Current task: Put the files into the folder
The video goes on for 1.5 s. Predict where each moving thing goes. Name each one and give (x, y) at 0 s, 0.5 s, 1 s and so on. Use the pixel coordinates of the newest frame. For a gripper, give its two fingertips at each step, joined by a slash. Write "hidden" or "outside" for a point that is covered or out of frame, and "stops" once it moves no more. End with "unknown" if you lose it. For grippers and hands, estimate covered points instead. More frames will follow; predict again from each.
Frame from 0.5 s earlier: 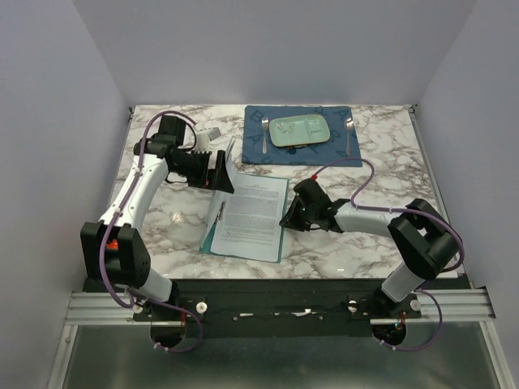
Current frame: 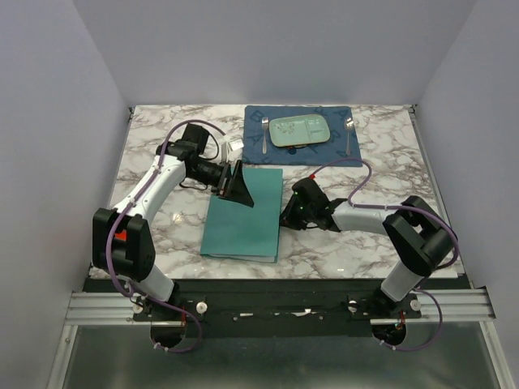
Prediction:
robot's left gripper: (244, 202)/(254, 203) (199, 186)/(217, 191) (180, 204)/(198, 217) (192, 209)/(208, 225)
robot's right gripper: (278, 222)/(281, 224) (295, 228)/(300, 230) (290, 209)/(294, 210) (289, 206)/(292, 207)

